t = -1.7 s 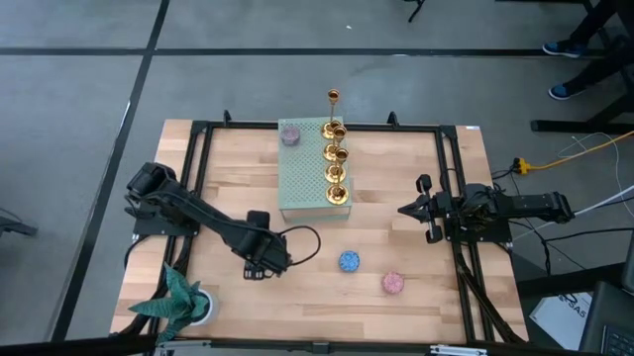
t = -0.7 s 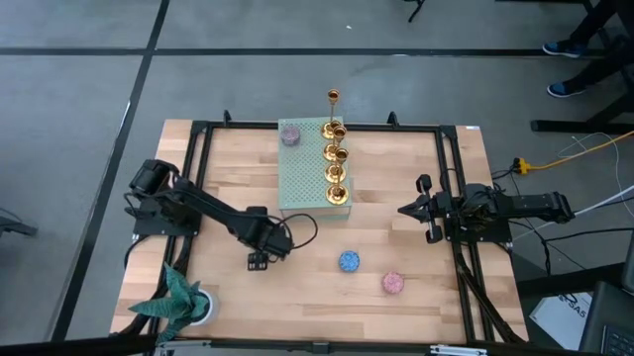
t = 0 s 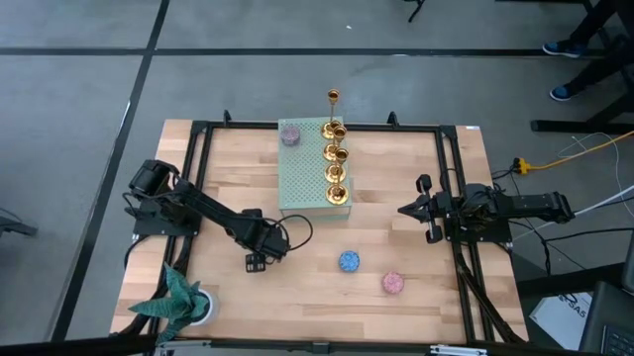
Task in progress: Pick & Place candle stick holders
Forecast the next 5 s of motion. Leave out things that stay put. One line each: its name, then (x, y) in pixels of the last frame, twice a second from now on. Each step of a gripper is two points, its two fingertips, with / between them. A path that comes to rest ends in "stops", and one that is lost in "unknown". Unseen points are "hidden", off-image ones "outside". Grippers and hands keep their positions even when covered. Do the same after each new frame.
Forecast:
light blue candle tin: hidden hidden (267, 210) (283, 182) (294, 160) stops
robot's left gripper: (256, 234)/(257, 253) (258, 224)/(261, 243) (262, 205)/(268, 223) (279, 171)/(288, 188) (288, 154)/(298, 170) (287, 154)/(297, 169) (291, 150)/(302, 166) (290, 148)/(302, 165) (284, 137)/(298, 154) (280, 147)/(293, 165) (284, 169)/(295, 189)

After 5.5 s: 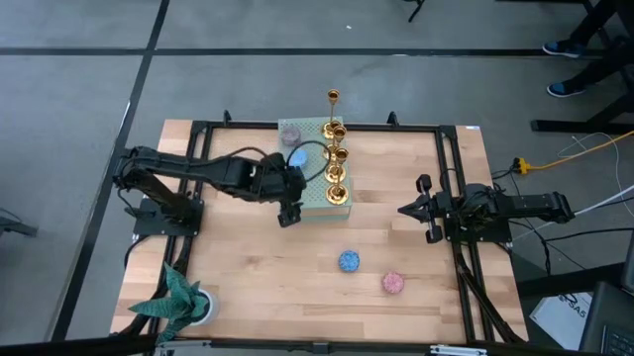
blue patterned candle tin: (349, 261) (349, 261) (349, 261) (349, 261) (349, 261) (349, 261) (349, 261) (348, 261) (342, 258) (329, 249) (324, 248)
robot's left gripper: (294, 178)/(302, 201) (299, 197)/(303, 221) (309, 230)/(313, 254) (302, 240)/(305, 266) (301, 239)/(305, 265) (301, 237)/(305, 262) (292, 239)/(297, 265) (289, 240)/(294, 265) (289, 239)/(295, 264) stops
robot's right gripper: (398, 211)/(398, 210) (398, 211)/(398, 210) (398, 211)/(398, 210) (398, 209)/(398, 209) (406, 229)/(405, 228) (393, 235)/(393, 234) (375, 249)/(375, 248) (368, 263)/(368, 262) (352, 270)/(351, 269) (324, 267)/(324, 266) (316, 278)/(315, 278)

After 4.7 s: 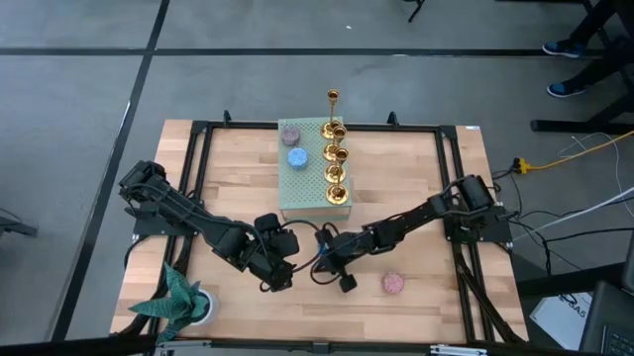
blue patterned candle tin: (325, 248) (324, 247) hidden hidden hidden hidden hidden (312, 235) hidden (296, 173) (298, 176)
robot's left gripper: (289, 238)/(295, 263) (294, 230)/(302, 255) (322, 236)/(326, 261) (329, 231)/(334, 253) (329, 232)/(334, 253) (325, 235)/(330, 253) (321, 241)/(326, 259) (316, 235)/(322, 254) (296, 189)/(305, 207) (293, 170)/(304, 186) (293, 174)/(305, 189)
robot's right gripper: (315, 271)/(315, 270) (322, 276)/(322, 275) (361, 263)/(360, 262) (386, 253)/(386, 252) (394, 250)/(394, 249) stops

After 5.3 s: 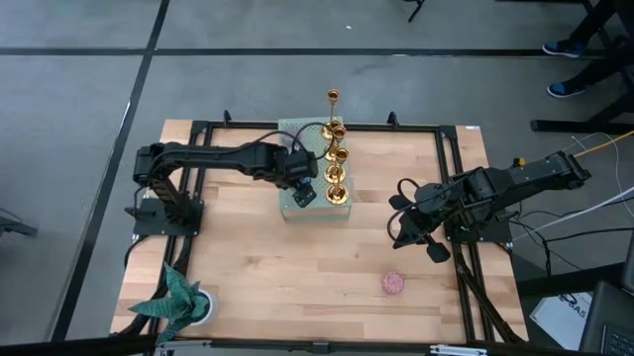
robot's left gripper: (293, 175)/(305, 189) (289, 165)/(302, 179) (289, 164)/(302, 177) (290, 166)/(304, 182) (287, 159)/(301, 178) (290, 199)/(299, 223) (294, 228)/(302, 252) (296, 244)/(303, 268) stops
robot's right gripper: (395, 249)/(394, 248) (395, 249)/(394, 248) (395, 249)/(394, 248) (395, 249)/(394, 248) (395, 249)/(394, 248) (394, 248)/(394, 248) (384, 246)/(384, 245) (403, 250)/(403, 250) (406, 263)/(406, 263) (405, 267)/(404, 266) (407, 275)/(407, 275)

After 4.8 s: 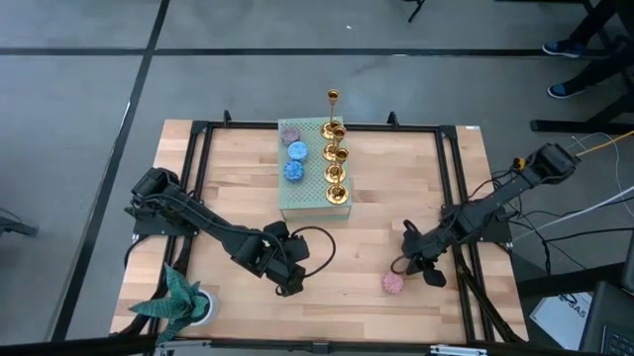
pink candle tin: (393, 283) (390, 285) (366, 286) hidden hidden hidden hidden hidden hidden hidden hidden
robot's left gripper: (296, 246)/(303, 269) (296, 244)/(304, 267) (297, 242)/(304, 266) (300, 244)/(307, 268) (306, 244)/(312, 268) (308, 250)/(312, 273) (311, 242)/(316, 265) (311, 248)/(316, 270) (306, 253)/(309, 275) (304, 255)/(307, 274) (296, 234)/(301, 254)
robot's right gripper: (407, 273)/(407, 273) (402, 282)/(402, 281) (379, 291)/(379, 290) (340, 283)/(340, 282) (313, 269)/(313, 269) (336, 279)/(335, 278) (370, 285)/(369, 284) (392, 277)/(391, 276) (388, 272)/(388, 272) (389, 273)/(388, 272) (384, 265)/(384, 264)

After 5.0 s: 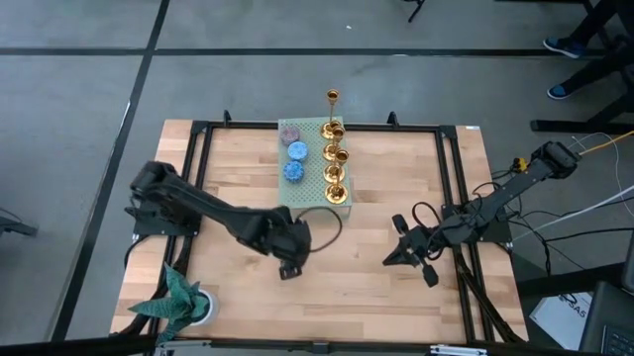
robot's left gripper: (296, 234)/(301, 254) (282, 192)/(290, 211) (287, 182)/(298, 199) (289, 184)/(300, 200) (289, 181)/(301, 199) (277, 170)/(290, 190) (246, 164)/(261, 185) (251, 190)/(258, 213) (250, 203)/(255, 226) (253, 221)/(251, 246) (245, 216)/(235, 240)
robot's right gripper: (384, 265)/(384, 264) (383, 263)/(382, 262) (383, 263)/(382, 262) (383, 263)/(382, 262) (383, 263)/(382, 262) (383, 263)/(382, 262) (387, 259)/(386, 258) (414, 235)/(413, 234) (425, 226)/(424, 225) (419, 237)/(419, 236) (421, 238)/(420, 237)

